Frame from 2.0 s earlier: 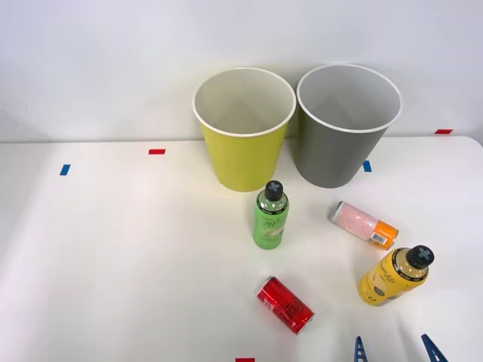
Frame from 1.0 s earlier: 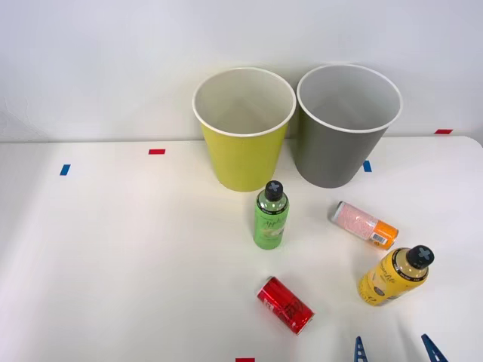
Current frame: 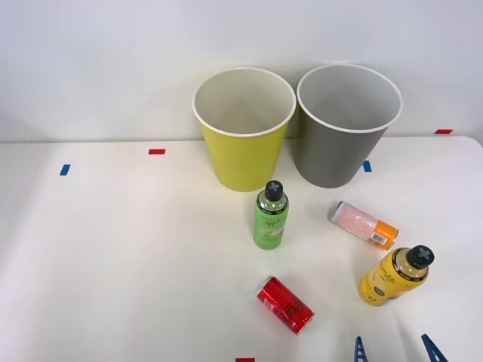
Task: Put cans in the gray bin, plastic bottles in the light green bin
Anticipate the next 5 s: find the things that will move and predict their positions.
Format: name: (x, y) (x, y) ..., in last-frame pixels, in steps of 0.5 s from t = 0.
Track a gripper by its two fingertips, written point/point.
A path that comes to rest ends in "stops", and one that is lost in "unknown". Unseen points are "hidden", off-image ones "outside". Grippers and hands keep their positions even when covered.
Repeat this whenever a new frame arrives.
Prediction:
robot's right gripper: (362, 341)/(422, 339) (362, 341)/(422, 339) (362, 341)/(422, 339) (362, 341)/(422, 339) (363, 339)/(423, 341) (385, 317)/(448, 323) (381, 286)/(440, 290) (371, 262)/(428, 266) (369, 251)/(426, 255) (375, 251)/(407, 253) (383, 248)/(394, 249)

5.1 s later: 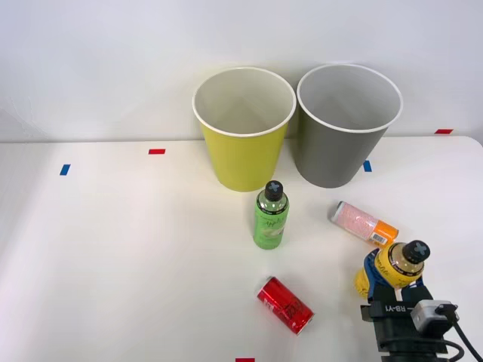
yellow plastic bottle: (391, 270) (401, 259) (412, 225) (390, 159) (344, 113) (292, 73) (246, 46) (241, 55) (245, 103) (253, 139) (259, 140)
robot's right gripper: (382, 248)/(394, 248) (389, 237)/(401, 236) (395, 205)/(408, 203) (374, 145)/(387, 142) (335, 76)/(347, 74) (279, 47)/(290, 44) (231, 30)/(242, 27) (221, 29)/(239, 24) (206, 33)/(255, 18) (224, 37)/(277, 23) (287, 61)/(344, 50)

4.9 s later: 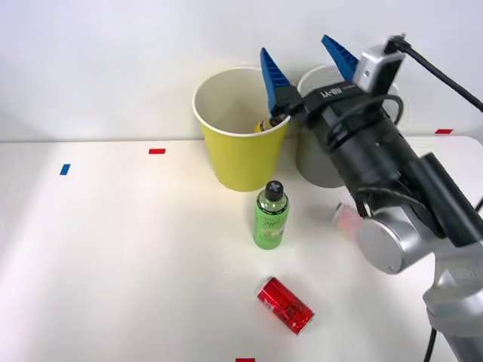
robot's right gripper: (266, 52)/(323, 40) (338, 107)/(395, 100) (398, 176)/(460, 172) (420, 216)/outside (431, 236)/outside (424, 248)/outside (409, 261)/(471, 269) (386, 282)/(447, 282) (378, 314)/(443, 309) (369, 327)/(431, 328) (368, 339)/(427, 339)

